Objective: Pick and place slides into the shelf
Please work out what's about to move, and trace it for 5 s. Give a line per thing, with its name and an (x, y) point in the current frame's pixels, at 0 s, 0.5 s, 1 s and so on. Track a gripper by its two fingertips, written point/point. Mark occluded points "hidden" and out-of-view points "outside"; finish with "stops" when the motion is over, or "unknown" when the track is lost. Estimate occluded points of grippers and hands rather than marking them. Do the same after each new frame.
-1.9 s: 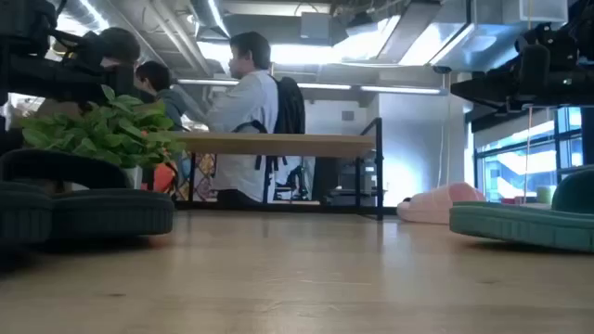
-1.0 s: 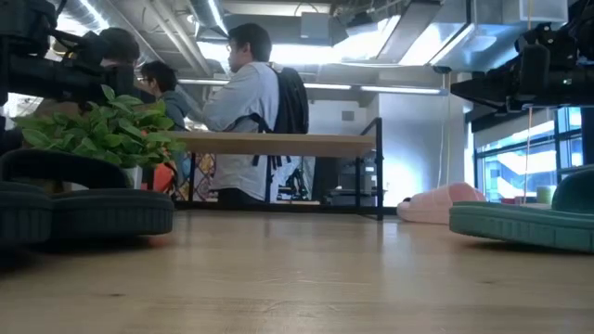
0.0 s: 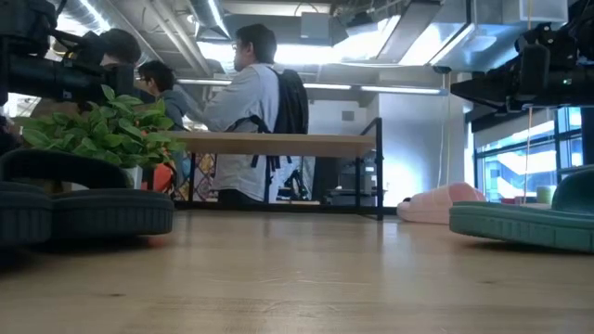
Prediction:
robot's right gripper: (450, 88)/(450, 90) (451, 82)/(451, 82) (451, 82)/(450, 84) (451, 82)/(450, 86) (458, 78)/(454, 86) (460, 74)/(452, 90) (457, 106)/(449, 117) (445, 124)/(446, 127) (437, 127)/(442, 128) (466, 169)/(460, 162) (462, 182)/(455, 172)

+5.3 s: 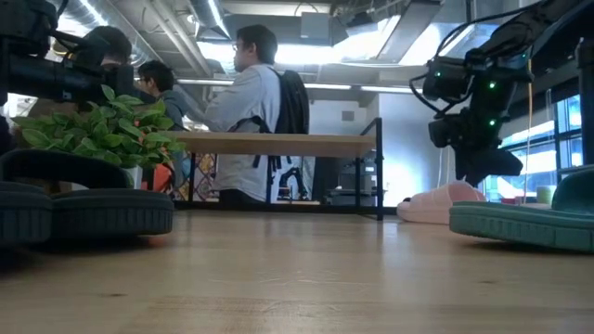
pink slide sandal: (456, 201) (455, 201) (454, 202) (453, 203) (453, 194) (445, 154) (415, 90) (373, 69) (347, 83) (340, 98) (340, 112)
robot's right gripper: (466, 191)/(458, 181) (466, 194)/(462, 185) (458, 198)/(455, 190) (454, 202)/(452, 196) (454, 196)/(453, 195) (445, 150)/(446, 150) (416, 82)/(417, 82) (371, 63)/(371, 62) (346, 80)/(347, 80) (344, 100)/(345, 100) (345, 110)/(345, 110)

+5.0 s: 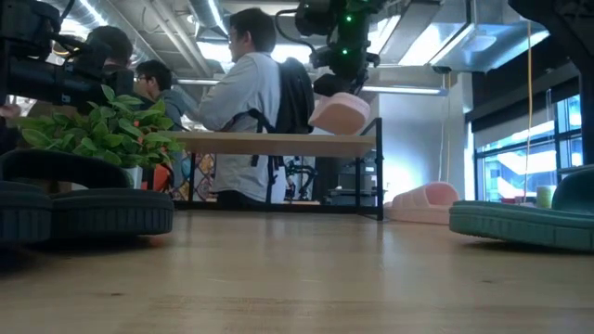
pink slide sandal: (340, 113) (344, 115) (346, 118) (349, 123) stops
robot's right gripper: (345, 110)/(345, 110) (350, 114)/(351, 114) (349, 121)/(350, 120) (347, 131)/(349, 129) (346, 133)/(349, 129) (345, 135)/(351, 128) (348, 135)/(354, 127) (345, 122)/(353, 116) (343, 101)/(351, 97) (348, 65)/(353, 63) (422, 92)/(422, 88)

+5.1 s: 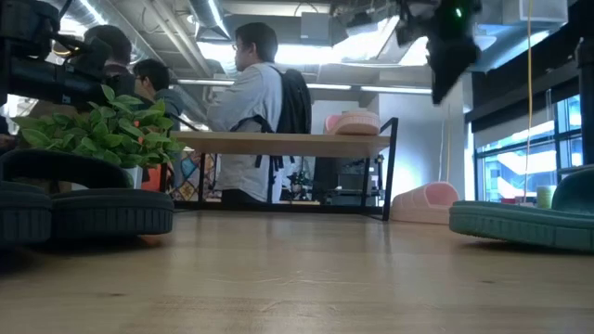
pink slide sandal: (441, 205) (441, 205) (441, 205) (441, 204) (442, 204) (457, 190) (468, 164) (453, 105) (412, 93) (364, 93) (317, 93)
robot's right gripper: (435, 107)/(434, 102) (452, 180)/(443, 170) (447, 198)/(439, 185) (441, 199)/(434, 185) (436, 192)/(436, 190) (440, 189)/(440, 189) (456, 155)/(456, 154) (451, 100)/(452, 99) (404, 62)/(405, 62) (345, 56)/(345, 56) (318, 83)/(319, 82)

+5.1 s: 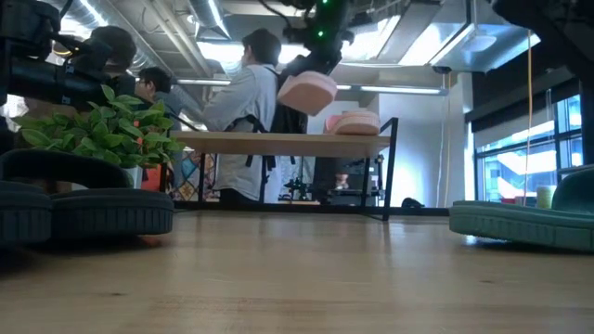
pink slide sandal: (307, 93) (304, 103) (303, 111) (303, 111) (302, 114) (302, 118) (302, 118) (301, 119) stops
robot's right gripper: (316, 87)/(316, 86) (309, 104)/(310, 104) (314, 109)/(315, 109) (315, 110)/(316, 109) (313, 113)/(314, 113) (314, 120)/(314, 120) (312, 121)/(313, 119) (312, 121)/(313, 119) (310, 124)/(316, 119) (315, 125)/(321, 120) (317, 123)/(323, 118)

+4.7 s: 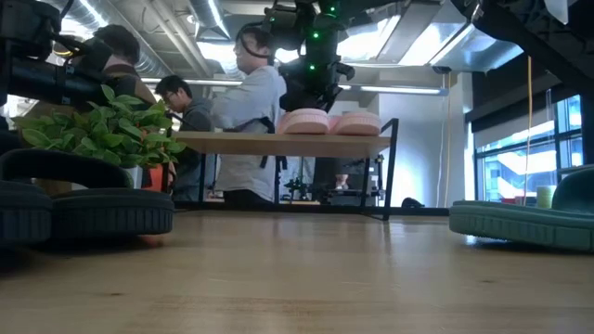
robot's right gripper: (315, 125)/(321, 120) (317, 125)/(323, 120) (317, 126)/(323, 122) (312, 128)/(325, 119) (309, 107)/(323, 101) (318, 99)/(328, 94) (316, 69)/(329, 75) (396, 84)/(425, 90) outside outside outside

